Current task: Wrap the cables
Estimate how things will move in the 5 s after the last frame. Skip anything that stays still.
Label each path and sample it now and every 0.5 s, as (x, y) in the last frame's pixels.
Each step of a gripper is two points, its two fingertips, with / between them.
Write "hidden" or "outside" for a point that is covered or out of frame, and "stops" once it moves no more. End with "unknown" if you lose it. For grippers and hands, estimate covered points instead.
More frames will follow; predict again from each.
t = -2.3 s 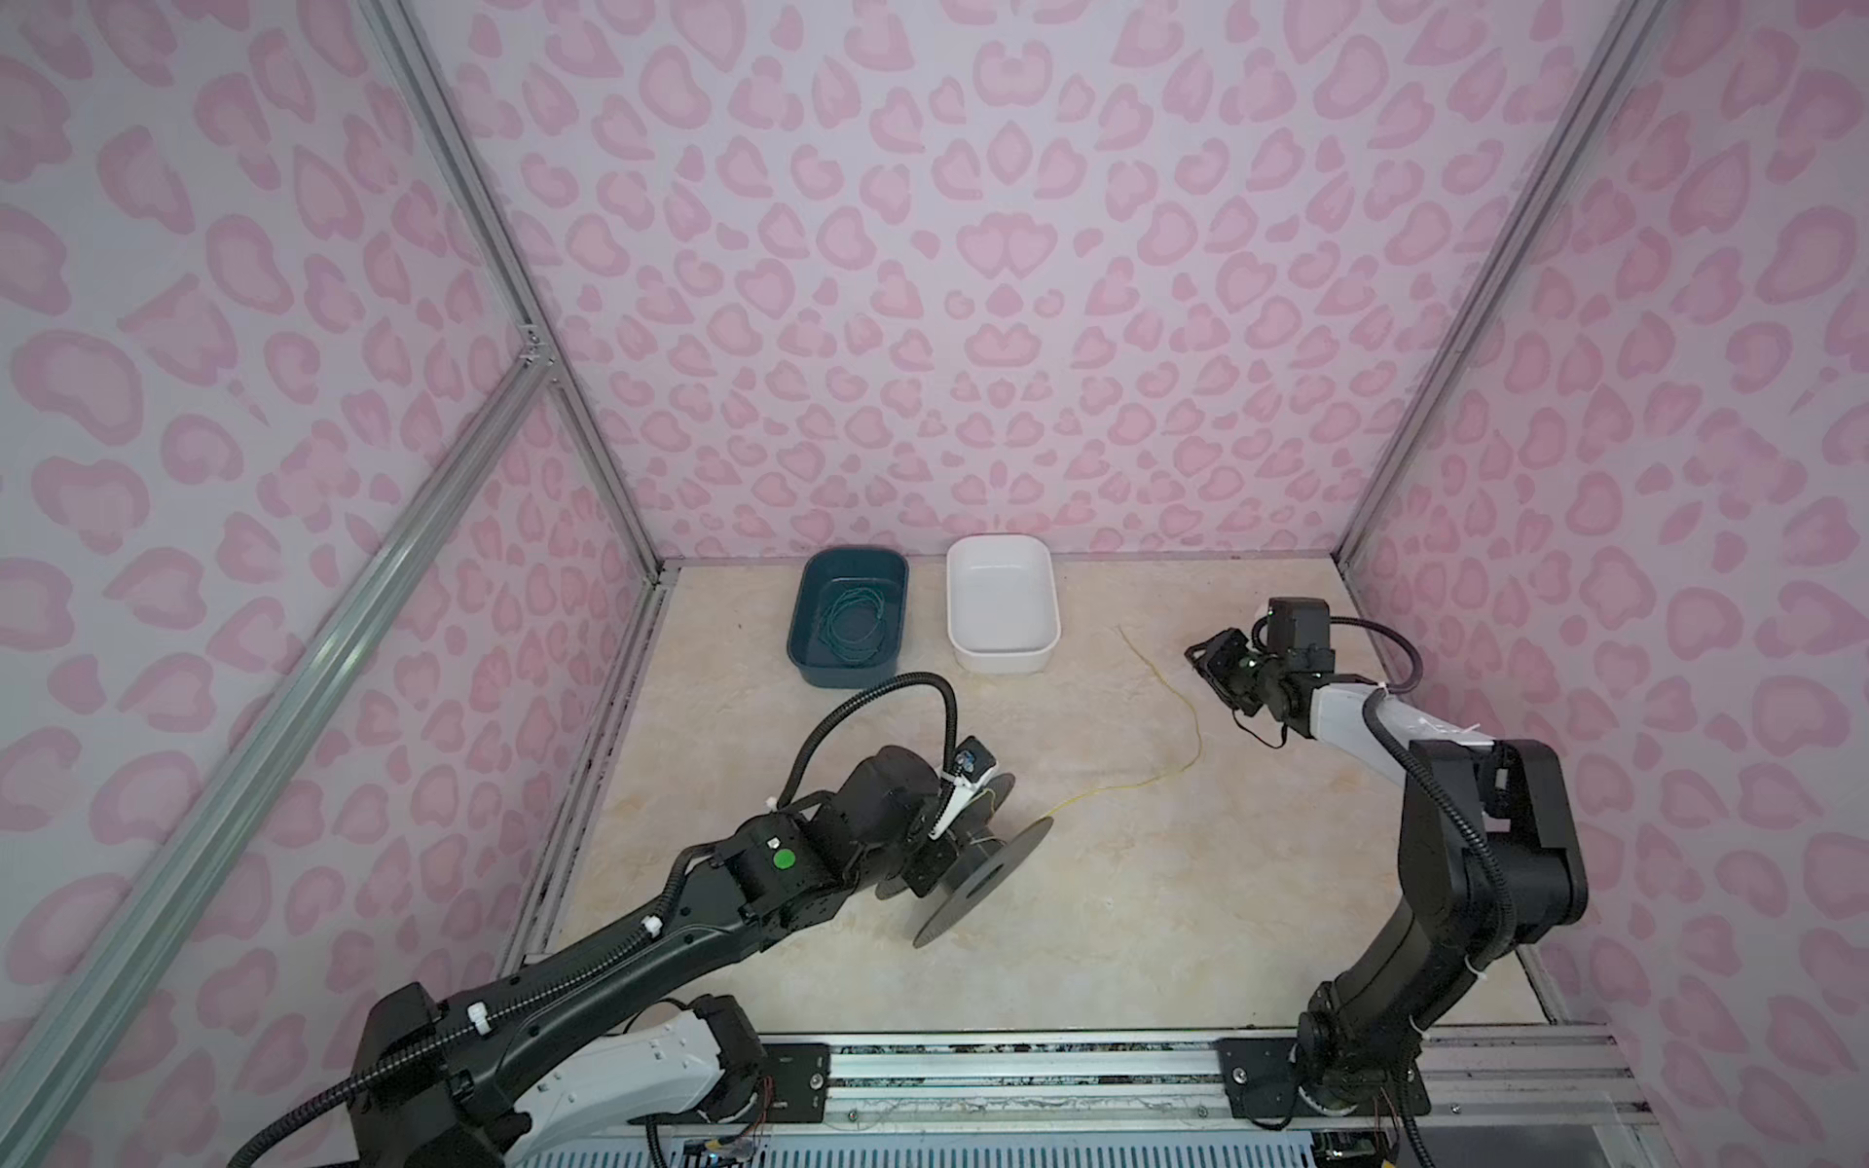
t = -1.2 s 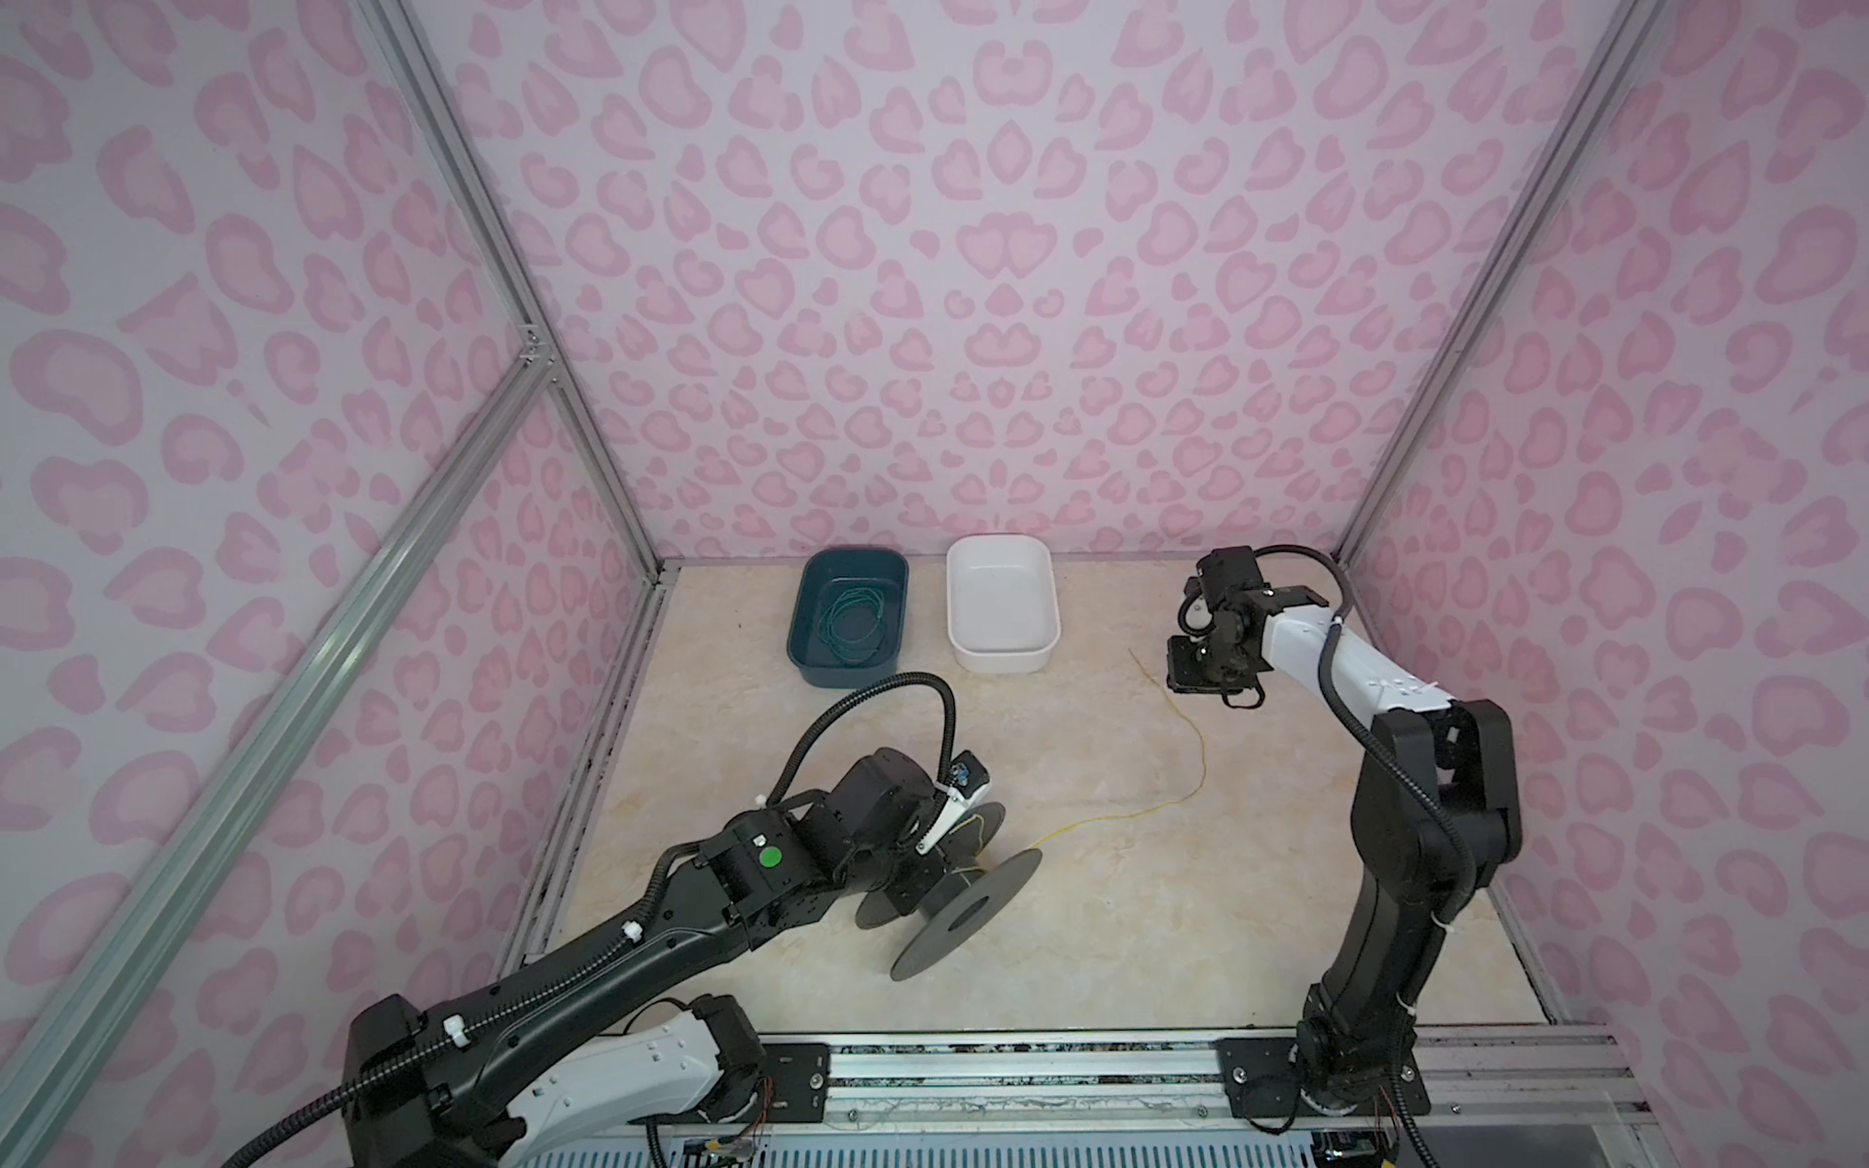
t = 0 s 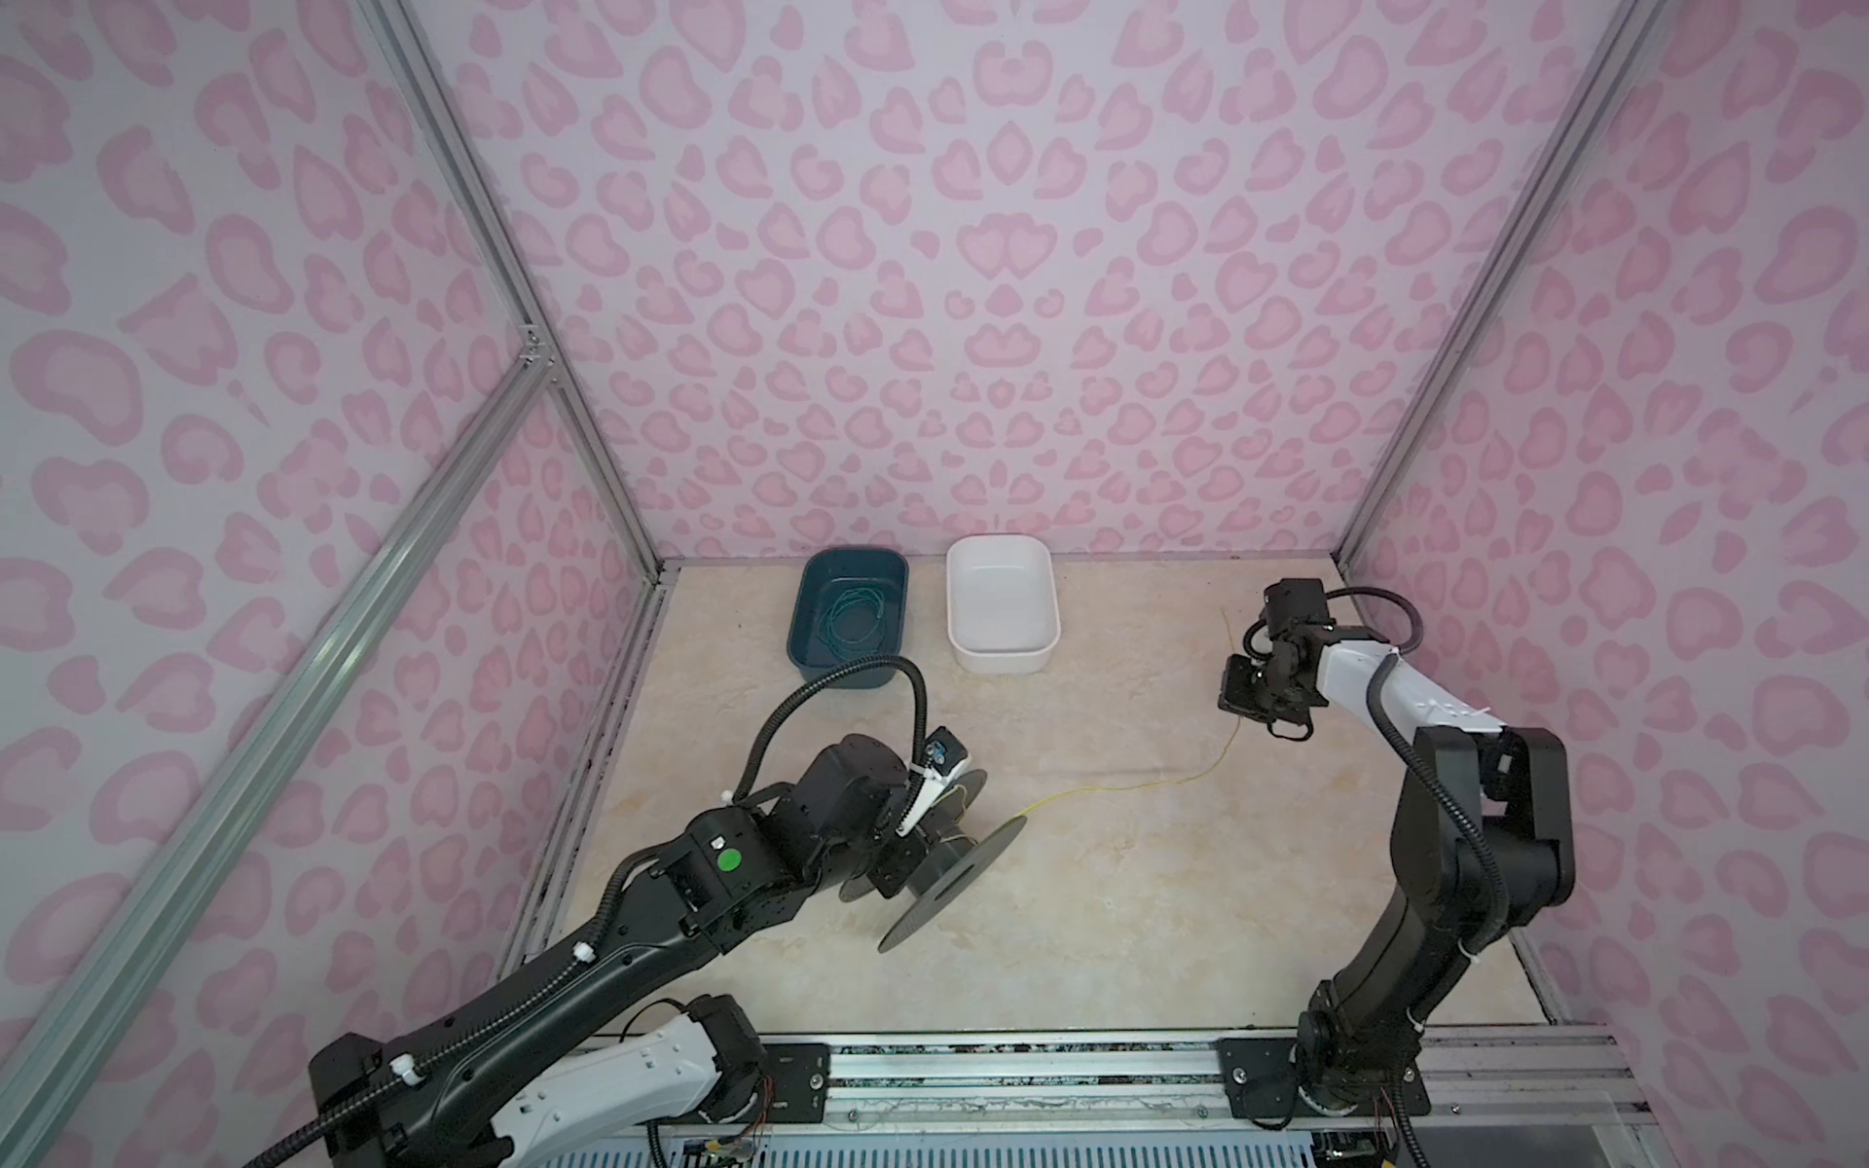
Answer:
dark grey spool: (934, 858) (936, 739) (937, 620) (911, 562) (887, 564) (948, 656) (1001, 736) (1009, 770) (1003, 807) (998, 822) (987, 828)
thin yellow cable: (1168, 774) (1124, 715) (1080, 657) (1023, 667) (981, 690) (1036, 604) (1085, 602) (1110, 676) (1109, 746) (1109, 760) (1105, 760)
robot's left gripper: (928, 806)/(931, 810) (928, 715)/(932, 718) (897, 588)/(901, 589) (826, 540)/(830, 538) (835, 553)/(839, 551) (914, 631)/(919, 631) (972, 712)/(977, 715) (971, 764)/(975, 768) (975, 798)/(978, 802) (971, 804)/(975, 808) (962, 808)/(966, 812)
robot's right gripper: (1232, 707)/(1233, 707) (1262, 721)/(1263, 722) (1213, 725)/(1215, 725) (1109, 738)/(1110, 738) (1029, 706)/(1030, 706) (1066, 537)/(1067, 537) (1122, 490)/(1124, 490) (1176, 634)/(1177, 635) (1173, 715)/(1174, 716) stops

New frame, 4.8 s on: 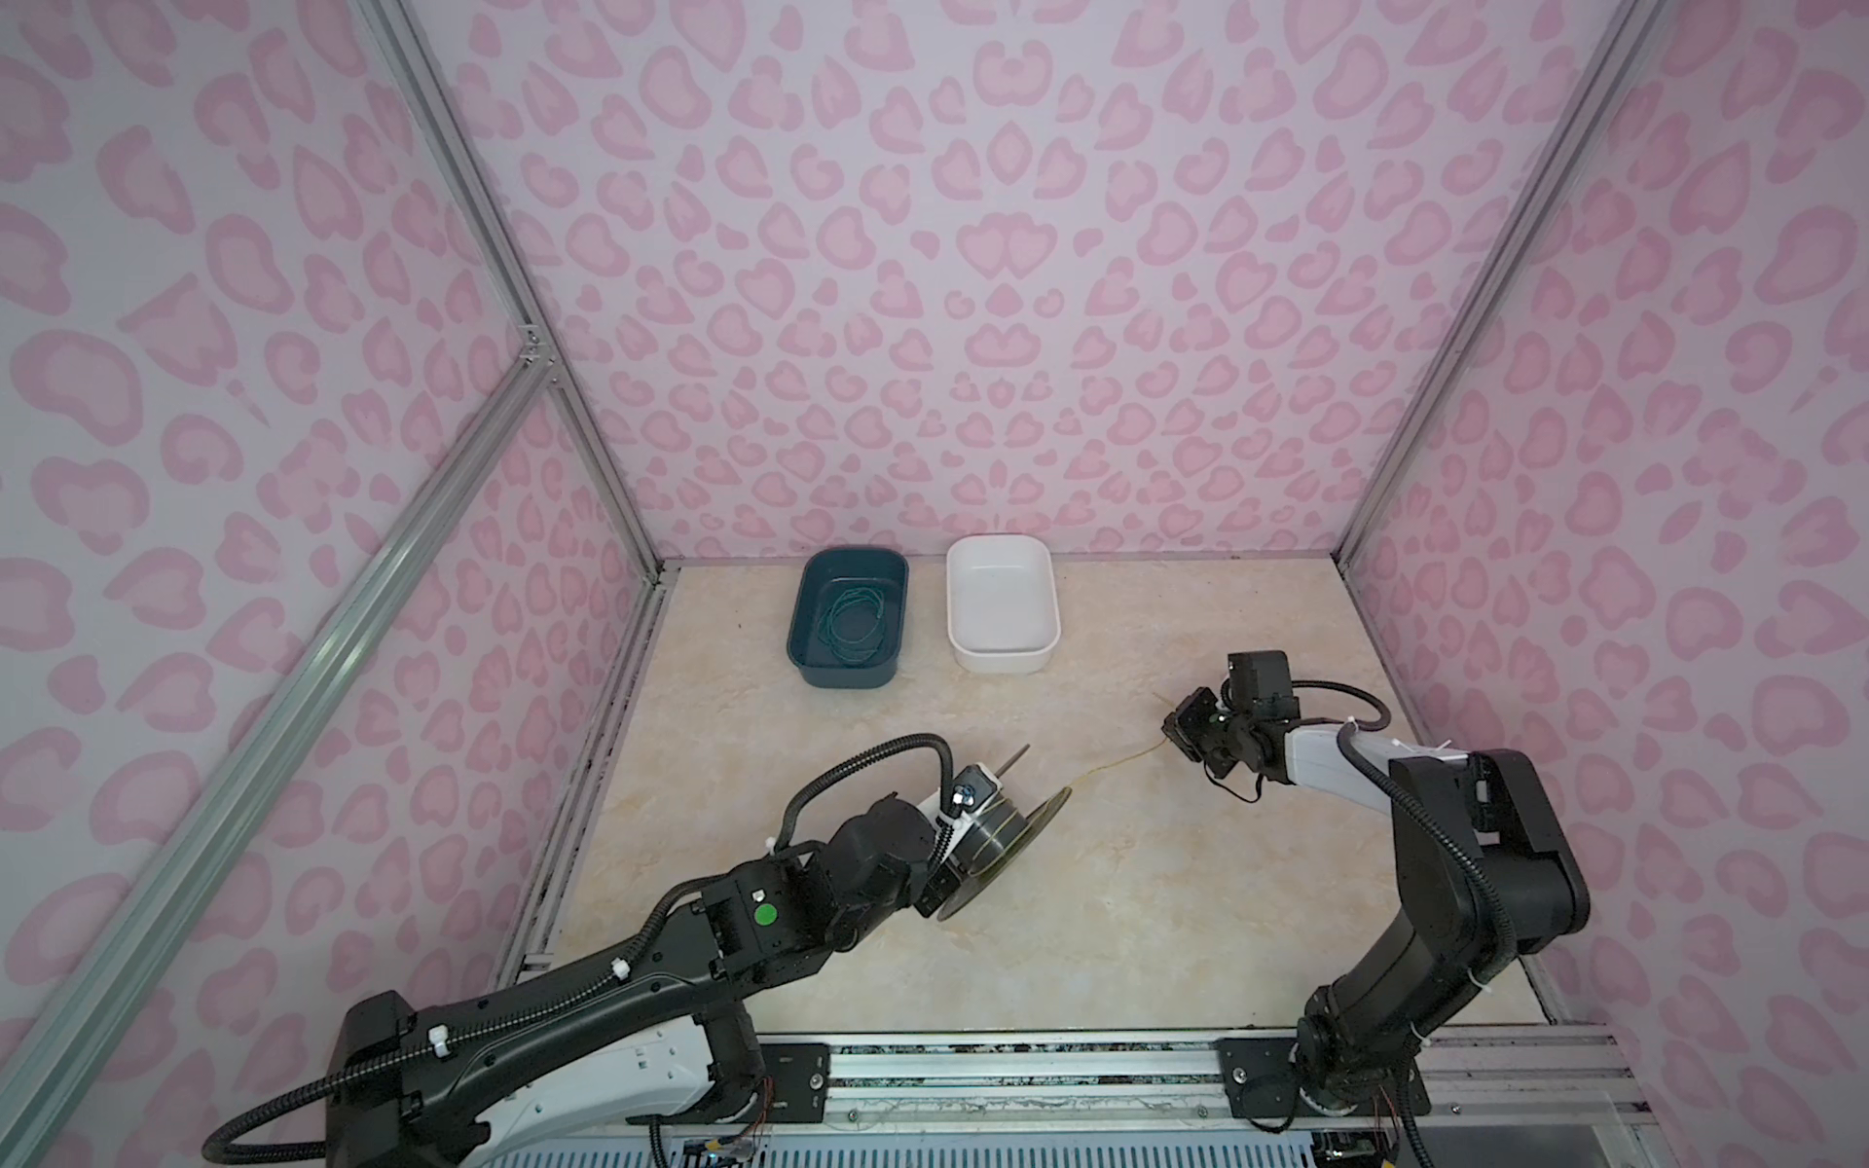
dark grey spool: (987, 829) (987, 826) (993, 818) (1010, 812) (984, 745) (978, 712) (940, 704) (896, 691) (880, 673) stops
thin yellow cable: (1104, 765) (1107, 753) (1101, 774) (867, 931) (894, 931) (946, 888) (993, 870) (990, 848) (990, 820) stops
robot's left gripper: (961, 809)/(964, 813) (963, 795)/(965, 799) (967, 793)/(970, 797) (990, 791)/(993, 796) (973, 712)/(976, 715) (961, 683)/(964, 685) (910, 682)/(914, 682) (859, 694)/(863, 693) stops
robot's right gripper: (1171, 728)/(1172, 728) (1171, 704)/(1171, 705) (1160, 692)/(1164, 695) (1150, 675)/(1159, 681) (1152, 681)/(1163, 684) (1061, 807)/(1083, 791) (1035, 873)/(1067, 860) (1053, 922)/(1085, 916) (1039, 948)/(1069, 945) (1035, 931)/(1044, 930) (1054, 931)/(1055, 931)

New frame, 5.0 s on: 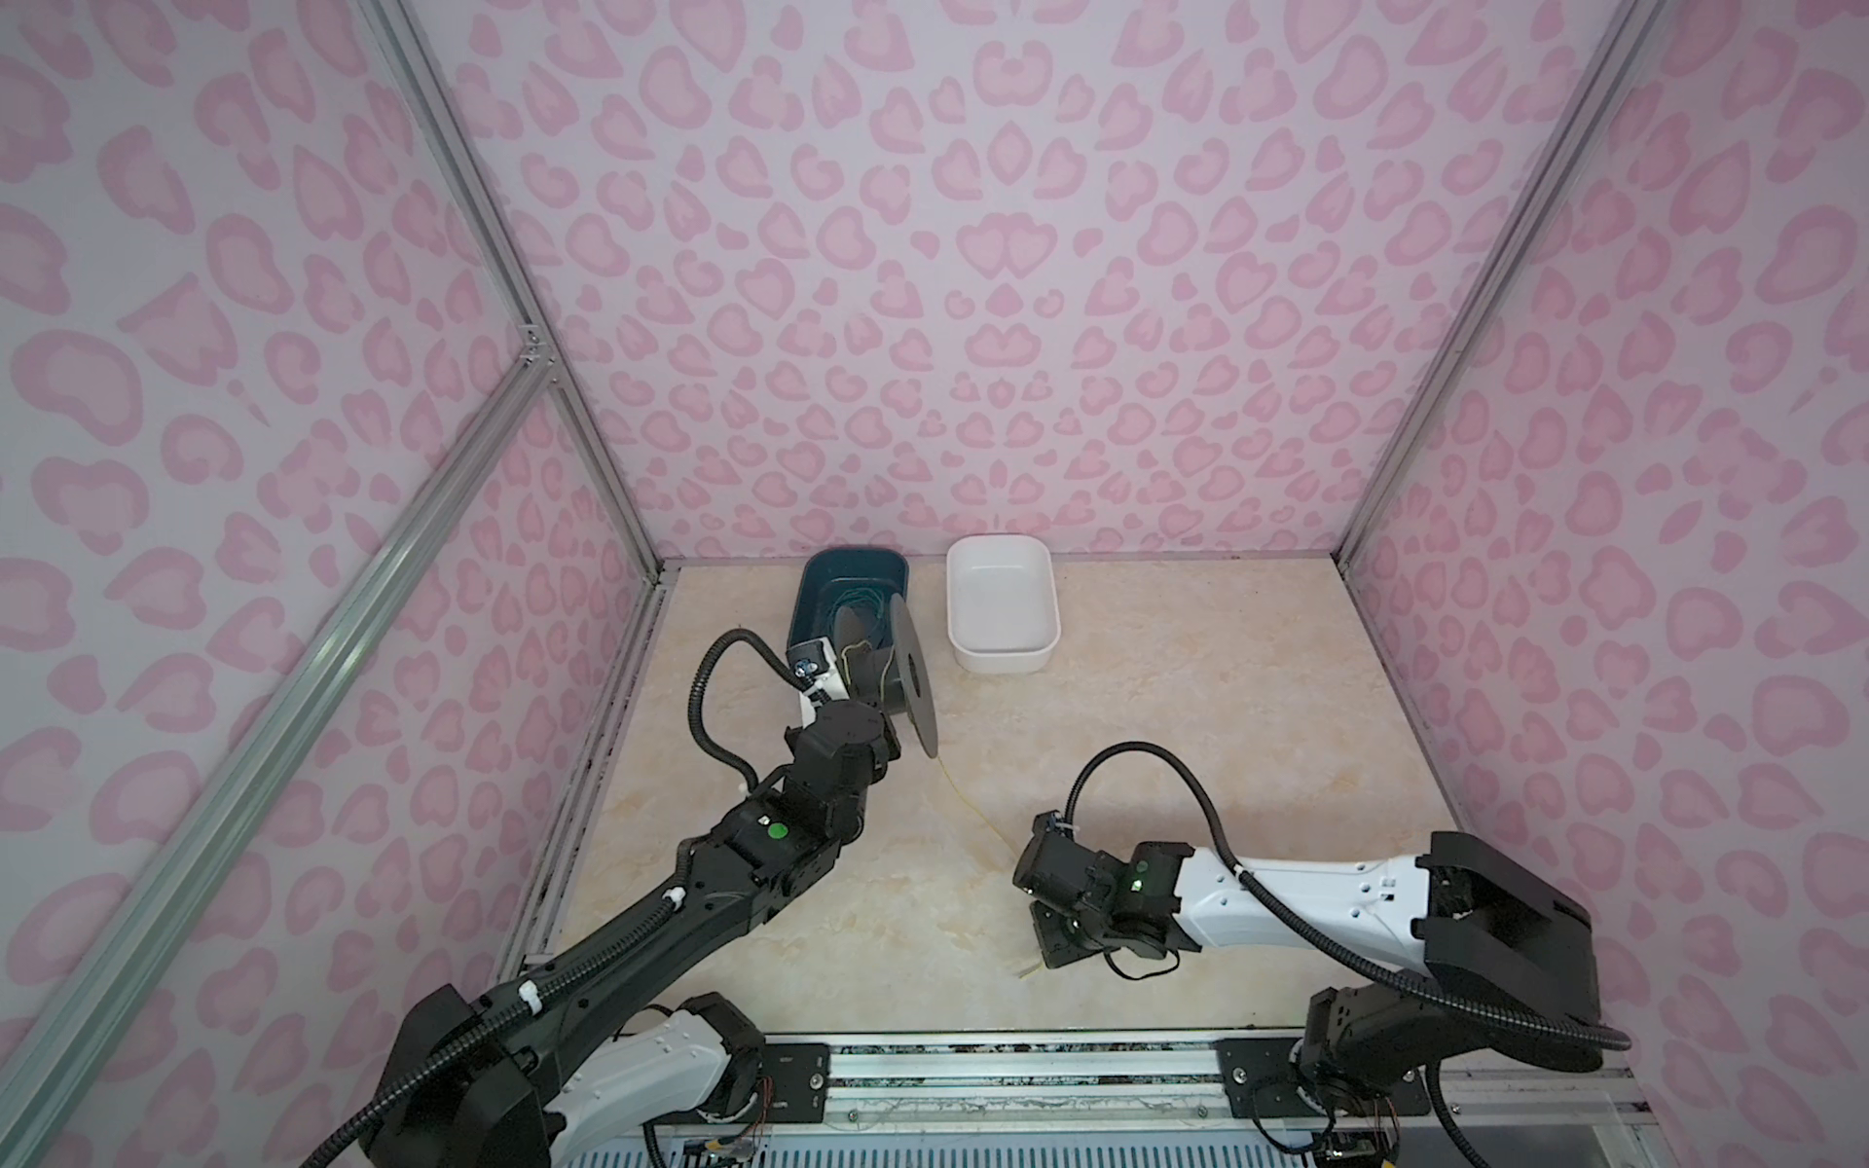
dark grey spool: (888, 677) (939, 703) (976, 735) (987, 742) (986, 742) (984, 738) (982, 730) (974, 715) (961, 742) (961, 793) (956, 797)
thin yellow cable: (987, 832) (984, 880) (974, 895) (973, 902) (975, 902) (974, 899) (971, 879) (965, 804) (958, 761) (1009, 695) (1027, 704)
robot's left gripper: (852, 687)/(857, 686) (905, 690)/(909, 691) (949, 708)/(953, 710) (956, 714)/(960, 716) (956, 713)/(959, 714) (954, 711)/(957, 713) (954, 705)/(958, 707) (941, 693)/(945, 694) (937, 718)/(941, 719) (929, 770)/(933, 772) (911, 779)/(915, 781)
robot's right gripper: (1052, 930)/(1054, 929) (1028, 910)/(1040, 898) (978, 1057)/(984, 999) (931, 1081)/(929, 1029) (922, 1130)/(918, 1077) (904, 1084)/(906, 1056) (915, 1021)/(915, 1019) (896, 858)/(897, 856) (970, 664)/(971, 663) (1078, 510)/(1079, 509) (1170, 543)/(1171, 543)

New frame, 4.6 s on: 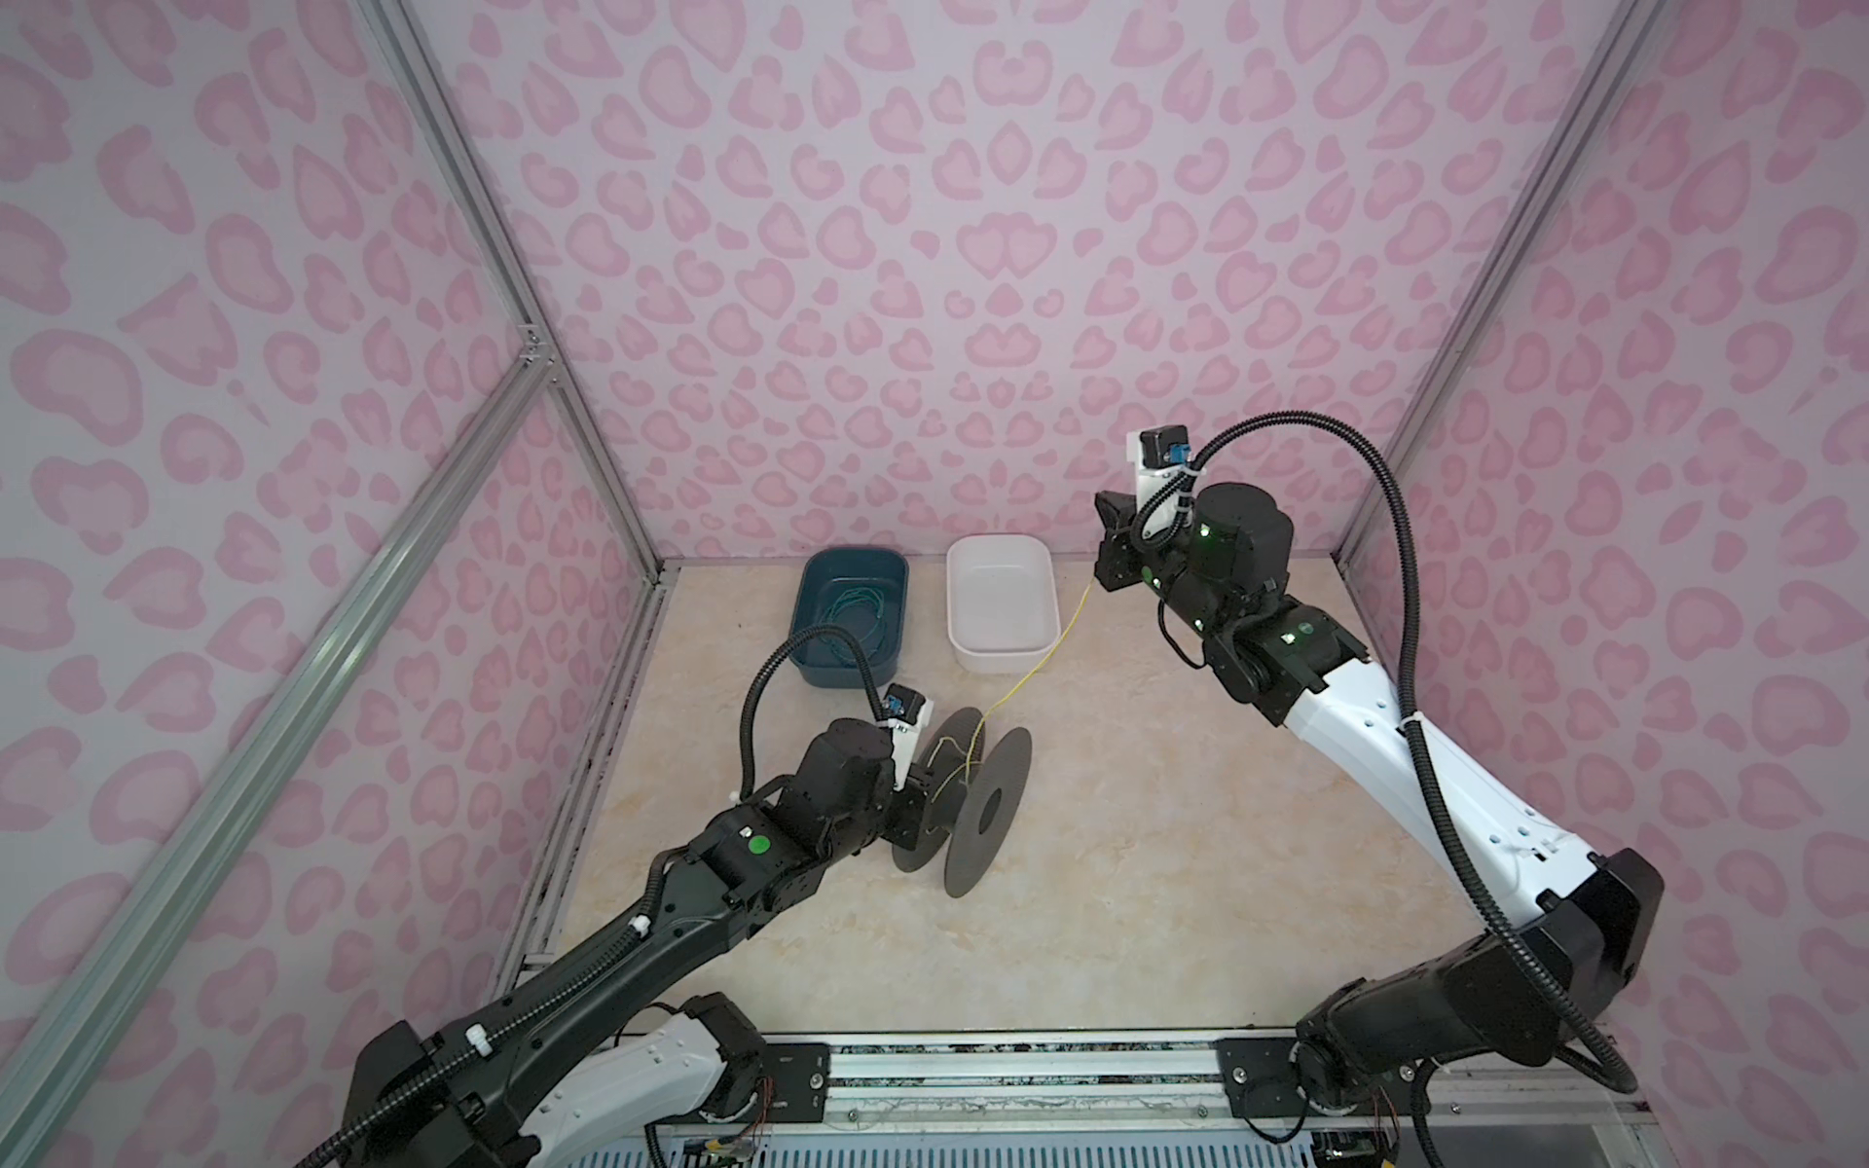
dark grey spool: (961, 800) (955, 796) (958, 776) (969, 723) (971, 672) (967, 637) (950, 643) (945, 676) (955, 702) (984, 713) (972, 820)
thin yellow cable: (1016, 686) (1029, 706) (1040, 708) (1049, 679) (1041, 660) (1008, 660) (954, 682) (942, 694) (956, 699) (982, 693) (1013, 753)
robot's left gripper: (928, 772)/(932, 774) (911, 780)/(915, 783) (903, 753)/(906, 755) (915, 694)/(919, 695) (916, 651)/(920, 651) (902, 628)/(906, 627) (895, 630)/(898, 629) (912, 658)/(916, 657) (924, 685)/(928, 685) (946, 718)/(950, 719) (934, 793)/(938, 795)
robot's right gripper: (1097, 498)/(1098, 498) (1171, 555)/(1173, 555) (1193, 639)/(1194, 639) (1188, 692)/(1190, 692) (1149, 744)/(1150, 744) (1099, 764)/(1100, 764) (1001, 780)/(1002, 779) (950, 708)/(951, 707) (964, 624)/(965, 623) (1025, 581)/(1026, 580) (1104, 550)/(1106, 550)

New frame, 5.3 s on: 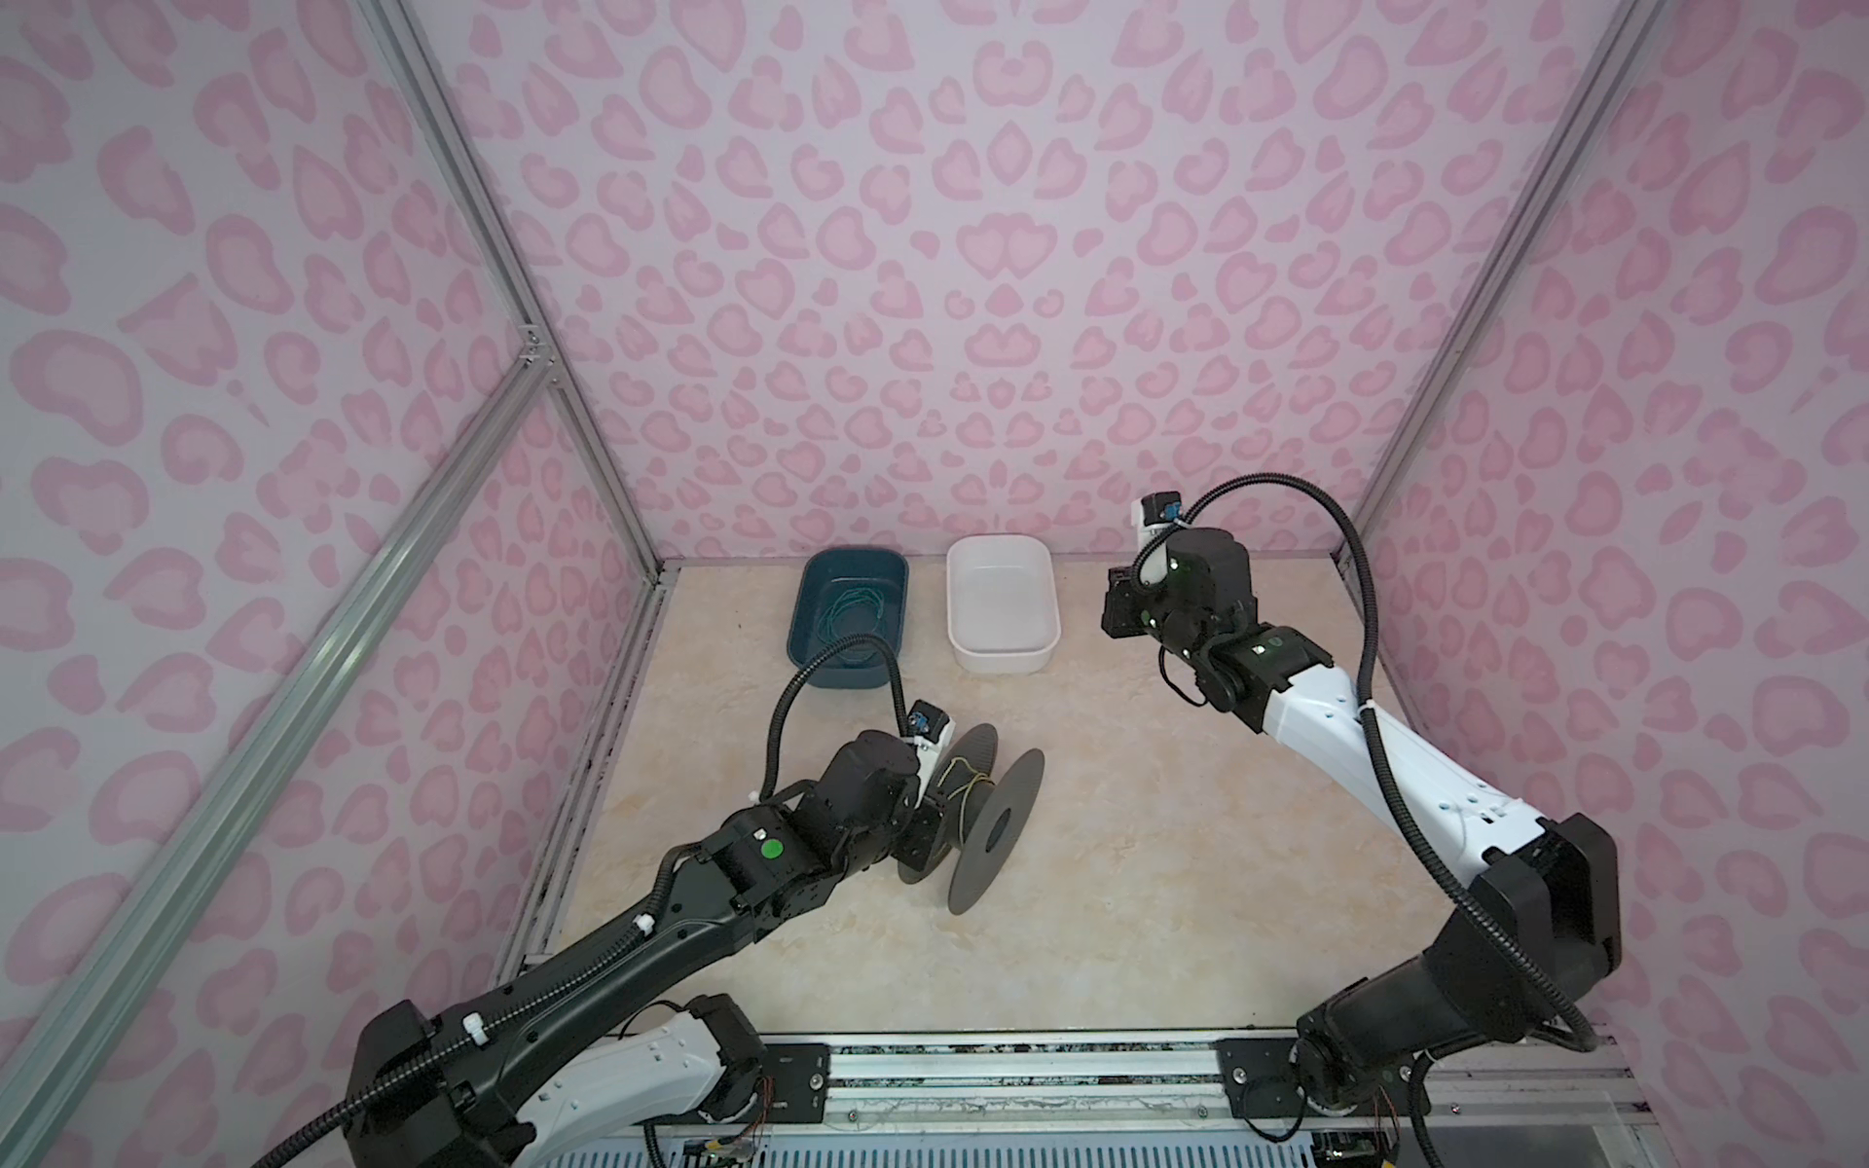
dark grey spool: (972, 818) (984, 768) (992, 758) (991, 753) (987, 753) (986, 751) (982, 745) (968, 726) stops
thin yellow cable: (1013, 753) (975, 756) (977, 758) (975, 759) (972, 759) (971, 757) (967, 751) (967, 740) (959, 731) stops
robot's left gripper: (935, 789)/(940, 791) (945, 740)/(949, 741) (956, 733)/(960, 734) (949, 732)/(953, 732) (947, 732)/(950, 732) (946, 731)/(949, 731) (940, 726)/(944, 726) (928, 706)/(933, 705) stops
robot's right gripper: (1111, 574)/(1112, 573) (1124, 685)/(1126, 685) (1058, 823)/(1075, 818) (1028, 850)/(1047, 844) (1037, 851)/(1056, 846) (1023, 859)/(1029, 858) (1032, 858)/(1033, 858) (1010, 865)/(1011, 864) (1006, 801)/(1007, 800) (979, 758)/(980, 757) (1033, 859)/(1064, 838)

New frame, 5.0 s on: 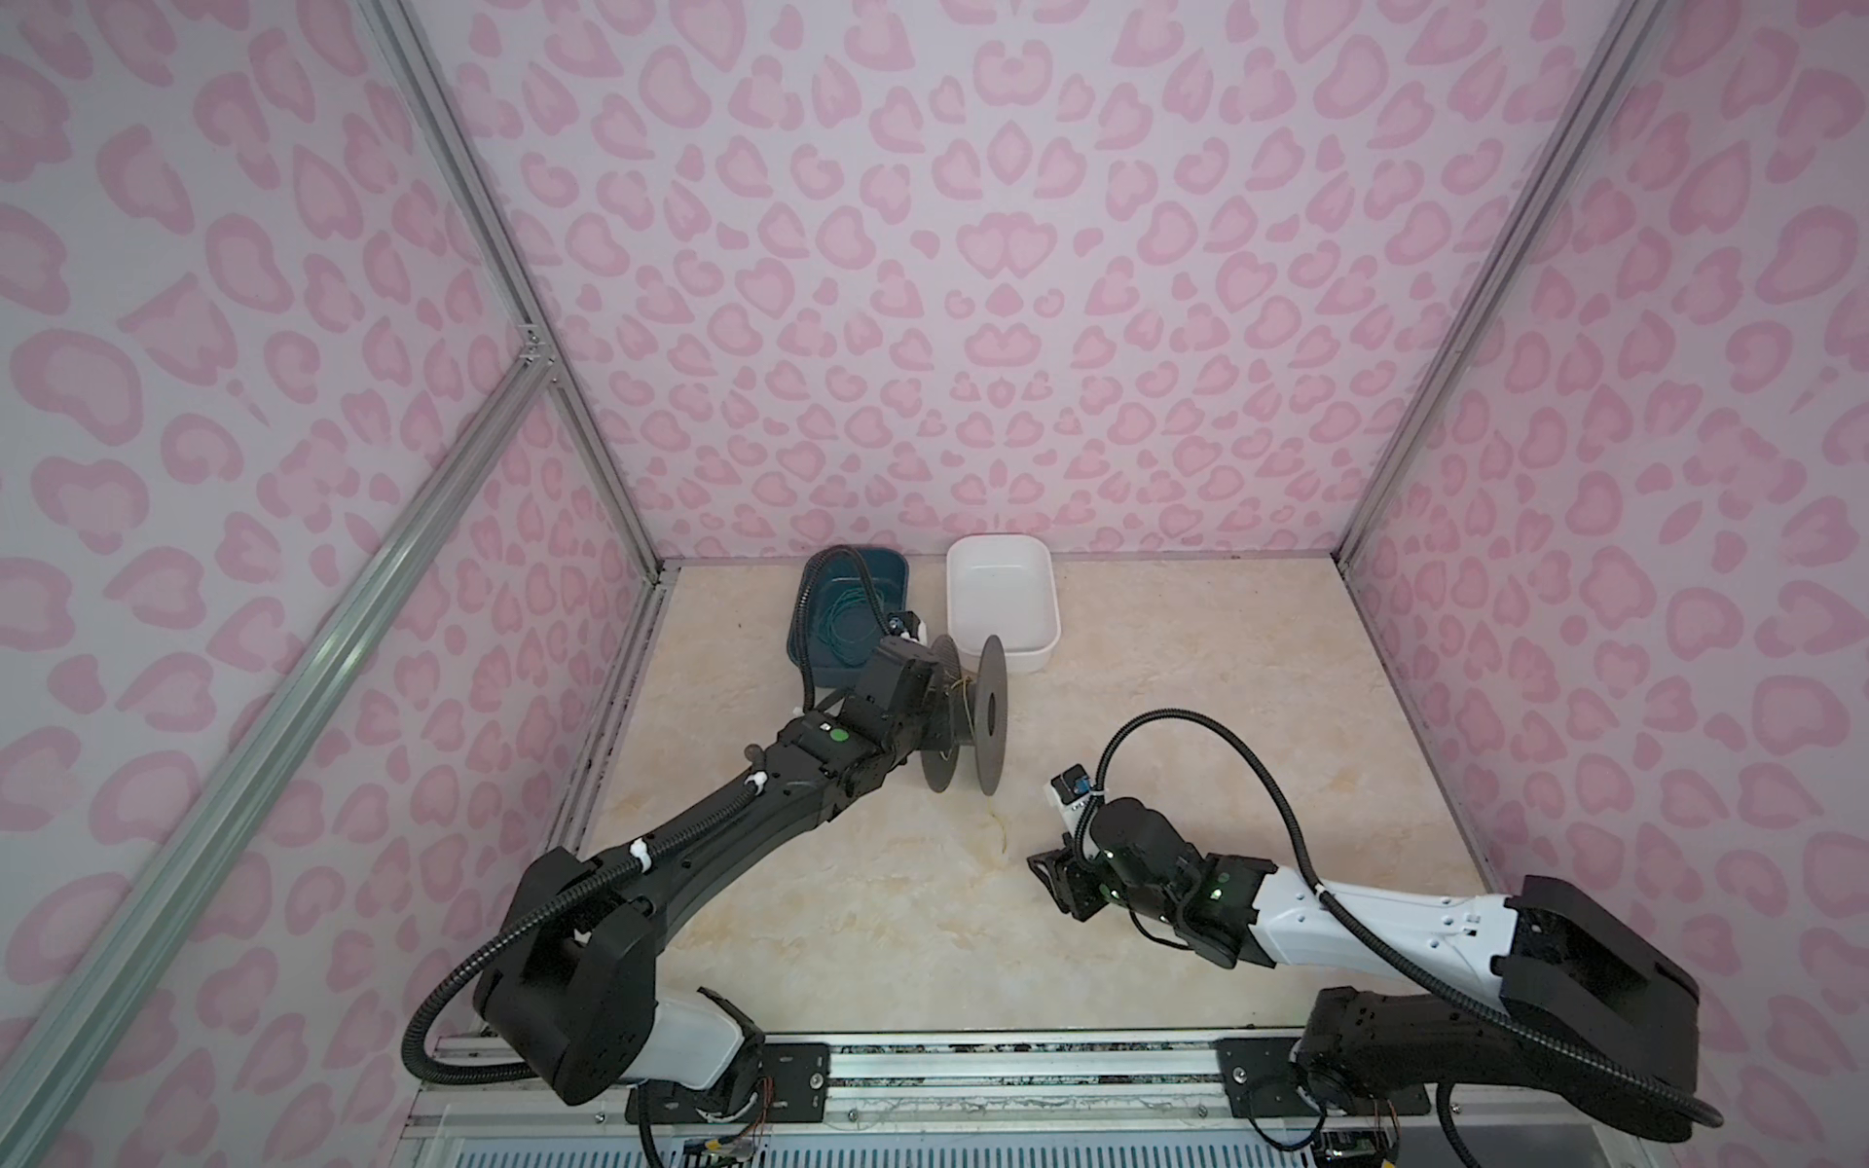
dark grey spool: (964, 712) (971, 715) (972, 713) (968, 717) (975, 731) (975, 732) (984, 728) (984, 733) (984, 739) (984, 736) (996, 771)
robot's right gripper: (1030, 862)/(1063, 841) (994, 828)/(1018, 816) (1003, 833)/(1005, 832) (988, 831)/(989, 830) (1005, 743)/(1006, 743) (1023, 679)/(1024, 678) (1058, 662)/(1059, 661) (1063, 674)/(1064, 673) (1077, 677)/(1078, 676) (1079, 661)/(1080, 660) (1113, 650)/(1114, 649)

